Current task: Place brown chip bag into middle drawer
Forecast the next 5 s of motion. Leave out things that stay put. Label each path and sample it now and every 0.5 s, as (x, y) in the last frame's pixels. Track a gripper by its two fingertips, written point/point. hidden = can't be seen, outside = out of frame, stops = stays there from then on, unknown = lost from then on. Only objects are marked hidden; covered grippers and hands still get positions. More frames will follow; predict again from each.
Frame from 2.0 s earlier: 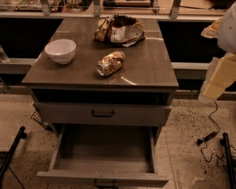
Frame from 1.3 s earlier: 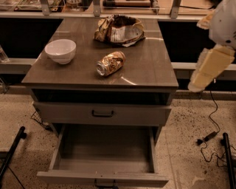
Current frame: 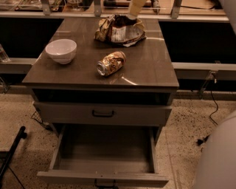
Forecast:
brown chip bag: (120, 31) (120, 31) (120, 31) (120, 31) (120, 31) (119, 31) (117, 30) (113, 26) (108, 18) (117, 7) (137, 1)
robot gripper with yellow fingers: (131, 18)/(139, 0) (126, 23)/(132, 0) (120, 33)/(124, 4) (119, 39)/(122, 13) (119, 41)/(121, 19) (119, 40)/(120, 24) (117, 36)/(118, 28) (115, 30)/(115, 24) (110, 21)/(110, 15) (120, 9)/(120, 4) (140, 4)/(140, 0)

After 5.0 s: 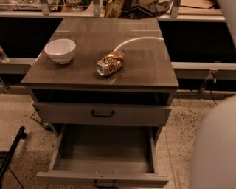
brown chip bag: (137, 1) (154, 5) (153, 5) (159, 13) (170, 34) (152, 69) (145, 84) (128, 107) (119, 127) (113, 140) (111, 143)
robot gripper with yellow fingers: (140, 4)/(140, 0) (156, 6)/(156, 0) (155, 8)/(155, 0) (161, 16)/(161, 6) (174, 37)/(176, 25) (160, 71)/(161, 58) (152, 85)/(153, 72) (135, 110)/(137, 98) (122, 131)/(124, 120) (114, 143)/(117, 134) (111, 147)/(114, 138)

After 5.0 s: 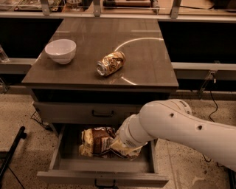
brown chip bag: (111, 143) (111, 140) (116, 137) (117, 141) (118, 146) (119, 150) (120, 153) stops
robot gripper with yellow fingers: (111, 147)/(114, 138) (112, 143)/(114, 135) (117, 141)/(119, 134) (117, 145)/(120, 138) (118, 149)/(121, 143) (117, 153)/(122, 143) (114, 160)/(126, 136) (117, 157)/(128, 136) (124, 154)/(134, 134) (139, 147)/(149, 126) (156, 137)/(167, 114)

